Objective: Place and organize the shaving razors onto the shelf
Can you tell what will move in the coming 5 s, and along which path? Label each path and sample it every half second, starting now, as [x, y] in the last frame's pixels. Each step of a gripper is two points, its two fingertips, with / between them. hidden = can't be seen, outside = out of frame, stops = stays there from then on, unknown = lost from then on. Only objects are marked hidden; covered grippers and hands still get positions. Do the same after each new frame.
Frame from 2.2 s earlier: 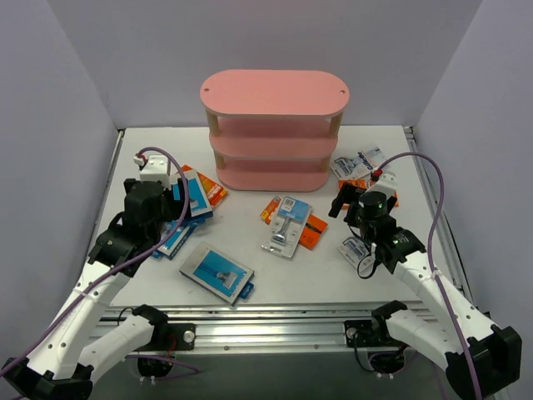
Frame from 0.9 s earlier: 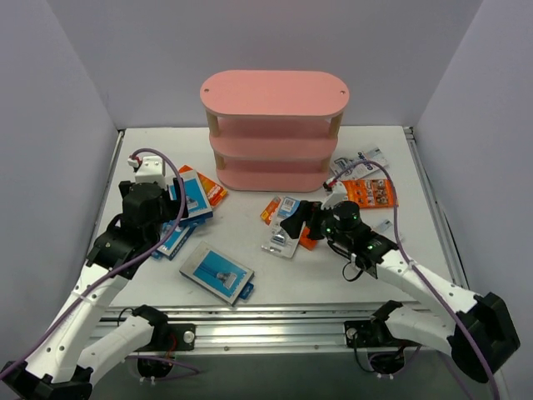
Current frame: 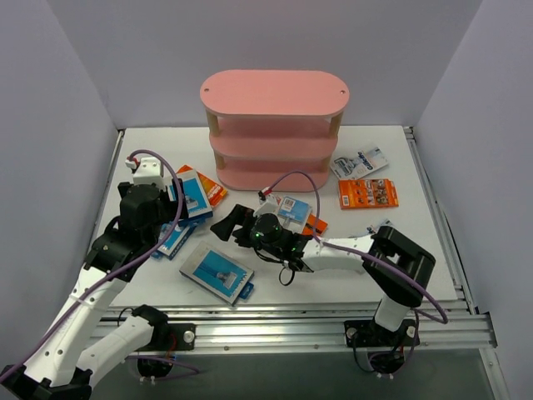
blue and grey razor box: [191, 196] [191, 196] [190, 196] [189, 195] [189, 195] [189, 195] [187, 192] [187, 190] [184, 188] [181, 187] [214, 146]
robot's left gripper: [148, 198]/[180, 196] [148, 197]/[181, 196] [147, 197]/[180, 196] [148, 197]/[181, 196] [150, 197]/[182, 196] [150, 197]/[182, 196] [150, 197]/[183, 197] [149, 197]/[182, 196] [133, 198]/[167, 194] [118, 203]/[152, 194] [104, 209]/[139, 197]
robot's right gripper: [212, 226]/[233, 231] [195, 220]/[214, 230] [187, 215]/[205, 228] [188, 211]/[205, 225] [191, 209]/[206, 223] [194, 209]/[206, 220] [196, 208]/[203, 215] [197, 204]/[202, 210] [194, 196]/[200, 201] [198, 188]/[205, 192] [229, 158]/[238, 161]

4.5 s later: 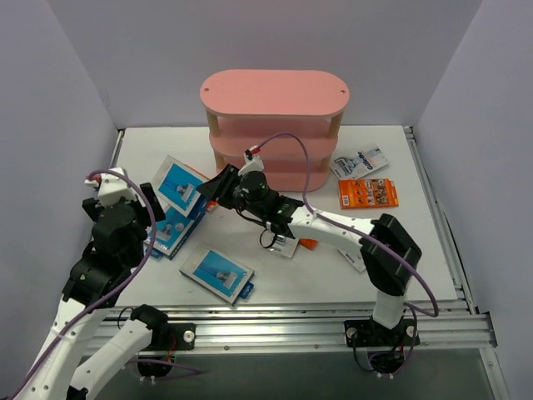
blue and grey razor box: [181, 187] [217, 143] [252, 105] [282, 96] [311, 88] [324, 84] [325, 84] [323, 86] stops
robot's left gripper: [115, 203]/[150, 194] [105, 209]/[140, 197] [106, 208]/[141, 197] [109, 207]/[144, 196] [114, 206]/[149, 196] stops
robot's right gripper: [199, 187]/[207, 191] [232, 155]/[240, 158] [276, 107]/[284, 112] [318, 87]/[325, 96] [333, 93]/[337, 103] [337, 94]/[340, 105] [335, 97]/[337, 108] [333, 98]/[335, 108] [330, 100]/[333, 113] [328, 103]/[332, 120] [331, 101]/[339, 126]

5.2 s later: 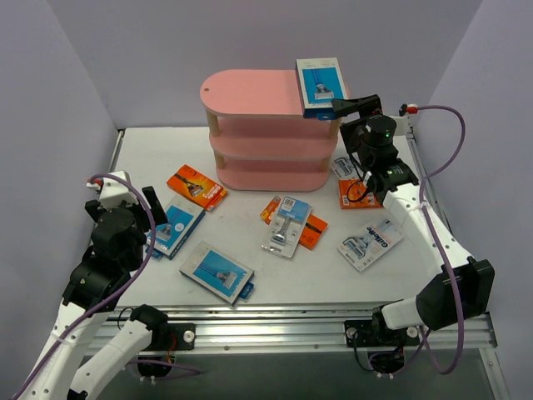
robot's left gripper: [120, 204]/[155, 196] [121, 204]/[155, 196] [121, 204]/[155, 196] [121, 204]/[156, 196] [121, 204]/[156, 196] [121, 204]/[156, 196] [121, 204]/[155, 196] [121, 204]/[155, 196] [121, 204]/[156, 196] [127, 203]/[161, 197] [132, 202]/[166, 197]
robot's right gripper: [335, 100]/[343, 125] [332, 99]/[340, 122] [329, 101]/[338, 123] [325, 101]/[333, 122] [322, 101]/[330, 121] [321, 101]/[329, 121] [321, 99]/[331, 121] [327, 97]/[337, 118] [325, 144]/[339, 159] [313, 203]/[329, 210] [273, 257]/[289, 258]

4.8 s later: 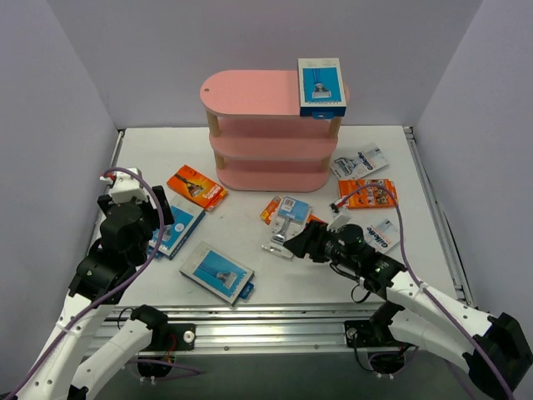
blue and grey razor box: [217, 273] [217, 273] [217, 273] [216, 272] [215, 272] [215, 272] [212, 272] [209, 276] [213, 272] [224, 267] [243, 255]
robot's left gripper: [132, 202]/[164, 197] [133, 202]/[168, 197] [134, 202]/[168, 197] [134, 202]/[168, 197] [135, 202]/[169, 197] [135, 202]/[169, 198] [136, 202]/[170, 198] [136, 202]/[170, 198] [137, 202]/[171, 198] [138, 202]/[172, 198] [168, 206]/[198, 203]
robot's right gripper: [285, 243]/[300, 245] [255, 272]/[272, 272] [245, 276]/[261, 279] [237, 281]/[253, 284] [235, 283]/[247, 285] [236, 284]/[245, 286] [235, 285]/[241, 287] [235, 285]/[239, 286] [240, 272]/[243, 273] [252, 256]/[256, 258] [273, 248]/[277, 250]

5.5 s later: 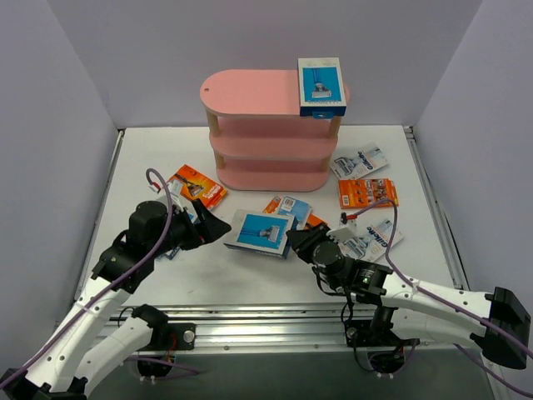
blue and grey razor box: [261, 233] [266, 220] [261, 213] [255, 215] [251, 214] [246, 210] [243, 212] [241, 219] [240, 238] [242, 243] [244, 242]
robot's left gripper: [209, 232]/[230, 226] [231, 248]/[242, 236] [244, 246]/[252, 233] [250, 245]/[260, 232] [246, 234]/[258, 221] [238, 232]/[247, 222] [236, 227]/[242, 222] [227, 232]/[234, 229] [223, 242]/[231, 241] [224, 246]/[230, 245] [225, 247]/[230, 245]
robot's right gripper: [288, 231]/[292, 234] [294, 220]/[297, 223] [286, 216]/[290, 219] [282, 217]/[285, 220] [277, 218]/[280, 221] [272, 226]/[274, 228] [270, 228]/[273, 230] [273, 228]/[280, 235] [275, 231]/[285, 238] [256, 242]/[270, 245] [253, 245]/[262, 245]

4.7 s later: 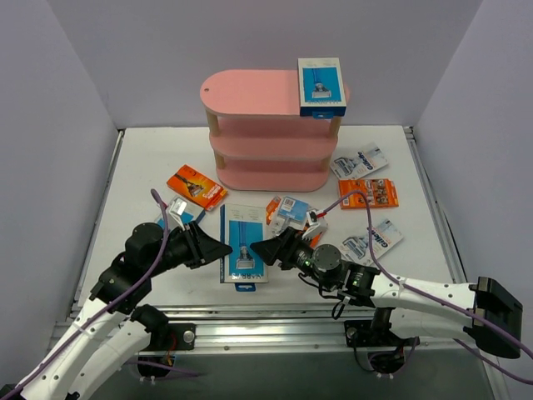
blue and grey razor box: [244, 244] [243, 241] [237, 243] [248, 259] [252, 269] [251, 269] [251, 269] [251, 269] [251, 269] [252, 267] [255, 267]
robot's left gripper: [225, 249]/[231, 247] [225, 246]/[230, 243] [222, 247]/[233, 242] [224, 252]/[231, 248] [214, 261]/[227, 258] [216, 264]/[231, 261] [225, 275]/[235, 273] [223, 283]/[228, 283] [221, 275]/[234, 272] [232, 272]/[235, 272] [238, 271]/[238, 271]
robot's right gripper: [251, 244]/[264, 246] [255, 244]/[262, 244] [258, 244]/[261, 244] [259, 243]/[260, 243] [272, 244]/[280, 247] [280, 265]/[295, 269] [275, 274]/[289, 277] [270, 275]/[283, 278] stops

